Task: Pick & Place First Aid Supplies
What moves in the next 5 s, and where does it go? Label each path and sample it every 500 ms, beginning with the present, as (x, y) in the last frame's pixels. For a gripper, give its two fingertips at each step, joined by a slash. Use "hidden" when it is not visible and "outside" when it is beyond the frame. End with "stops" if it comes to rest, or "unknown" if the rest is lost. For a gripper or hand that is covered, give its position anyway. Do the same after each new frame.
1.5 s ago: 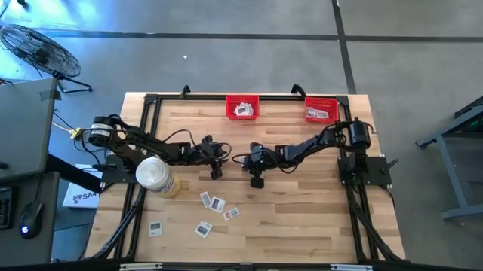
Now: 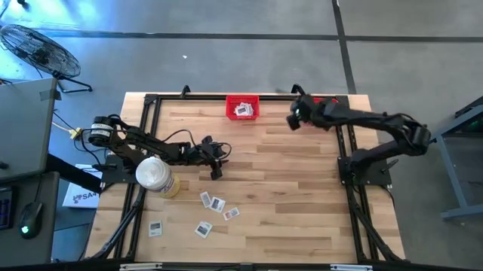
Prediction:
robot's left gripper: (227, 154)/(229, 160) (232, 166)/(233, 172) (230, 155)/(230, 162) (215, 157)/(215, 165) (212, 154)/(213, 162) stops
robot's right gripper: (304, 111)/(304, 111) (312, 111)/(313, 111) (284, 117)/(289, 112) (238, 179)/(239, 172) (237, 217)/(234, 209) (239, 217)/(236, 210) (238, 209)/(237, 204) (236, 204)/(236, 204) (254, 184)/(254, 184) (315, 128)/(315, 128) (318, 113)/(318, 113)

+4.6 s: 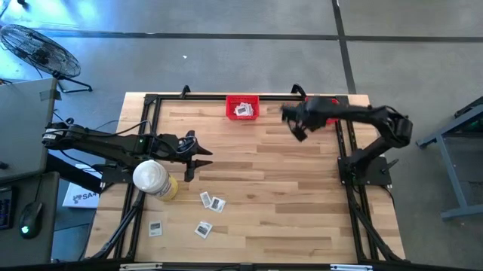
square white wipe packet: (217, 205) (217, 205) (217, 205) (217, 205) (217, 205) (217, 204) (215, 203) (214, 201) (218, 199) (225, 199) (231, 198)
robot's right gripper: (317, 122)/(317, 122) (318, 113)/(318, 113) (316, 115)/(319, 113) (274, 128)/(277, 125) (229, 203)/(228, 198) (221, 217)/(220, 210) (220, 215)/(218, 208) (222, 205)/(221, 201) (223, 204)/(223, 204) (232, 205)/(231, 203) (227, 206)/(227, 200)

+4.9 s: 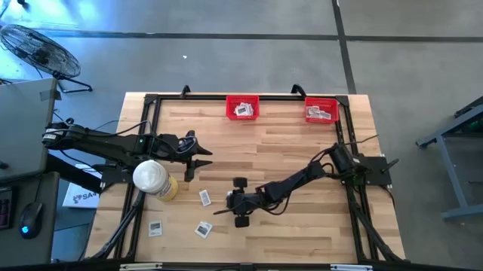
square white wipe packet: (231, 198) hidden hidden (241, 110) stops
robot's left gripper: (213, 154)/(213, 162) (213, 154)/(213, 162) (213, 154)/(213, 162) (213, 154)/(213, 162) (213, 154)/(213, 162) (214, 153)/(214, 160) (209, 152)/(210, 158) (203, 181)/(201, 188) (201, 191)/(196, 196) (204, 187)/(198, 191) (205, 192)/(198, 194)
robot's right gripper: (227, 206)/(227, 200) (231, 199)/(231, 198) (232, 191)/(232, 191) (244, 132)/(244, 132) (240, 109)/(240, 109) (240, 109)/(241, 105) (250, 131)/(249, 125) (266, 151)/(266, 145) (266, 158)/(267, 151) stops

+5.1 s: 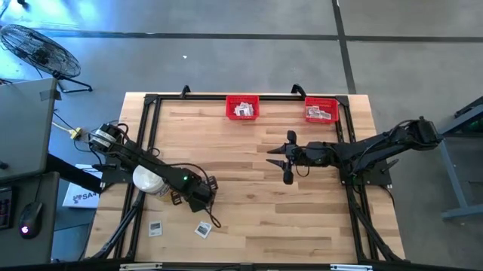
robot's left gripper: (204, 192)/(199, 194) (200, 192)/(200, 192) (204, 191)/(204, 191) (209, 188)/(209, 188) (210, 188)/(210, 188) (216, 182)/(216, 182) (224, 167)/(224, 167) (222, 163)/(222, 163) (231, 170)/(229, 176) stops
robot's right gripper: (266, 160)/(267, 153) (266, 160)/(266, 154) (266, 162)/(266, 156) (266, 162)/(266, 156) (264, 163)/(265, 157) (254, 175)/(253, 168) (236, 178)/(235, 171) (236, 171)/(235, 165) (252, 167)/(253, 161) (253, 172)/(253, 165) (253, 172)/(253, 166)

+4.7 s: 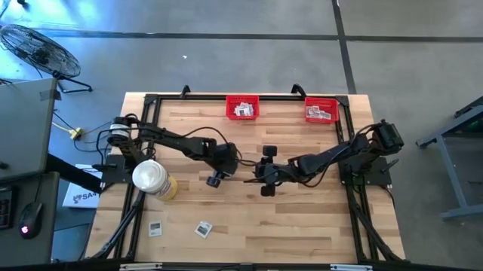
robot's left gripper: (232, 170)/(230, 176) (231, 172)/(231, 173) (232, 171)/(232, 171) (236, 168)/(235, 172) (237, 167)/(235, 171) (236, 168)/(235, 170) (233, 166)/(233, 166) (233, 162)/(233, 162) (231, 165)/(231, 167) (225, 165)/(225, 167) (224, 166)/(224, 167)
robot's right gripper: (253, 172)/(253, 166) (253, 173)/(253, 166) (253, 173)/(253, 167) (252, 173)/(253, 167) (253, 174)/(253, 168) (253, 174)/(253, 168) (252, 174)/(253, 168) (250, 166)/(251, 160) (245, 171)/(246, 165) (240, 171)/(238, 166) (237, 170)/(236, 165)

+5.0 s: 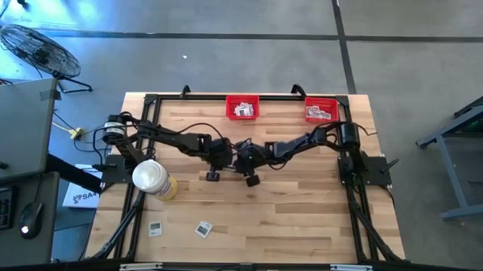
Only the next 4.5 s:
narrow white ointment packet: (230, 167) (231, 166) hidden hidden hidden hidden (314, 111) stops
robot's left gripper: (224, 166)/(224, 167) (227, 165)/(226, 167) (221, 161)/(221, 163) (221, 158)/(221, 160) (222, 158)/(222, 160) (221, 158)/(222, 160) (225, 178)/(225, 180) (208, 200)/(207, 203) (209, 224)/(208, 226) (199, 229)/(198, 231)
robot's right gripper: (237, 170)/(236, 165) (240, 167)/(239, 164) (242, 164)/(242, 164) (284, 132)/(284, 132) (314, 107)/(314, 107) (313, 111)/(314, 110) (301, 108)/(306, 105) (263, 152)/(265, 147) (261, 178)/(262, 172) (264, 189)/(264, 182)

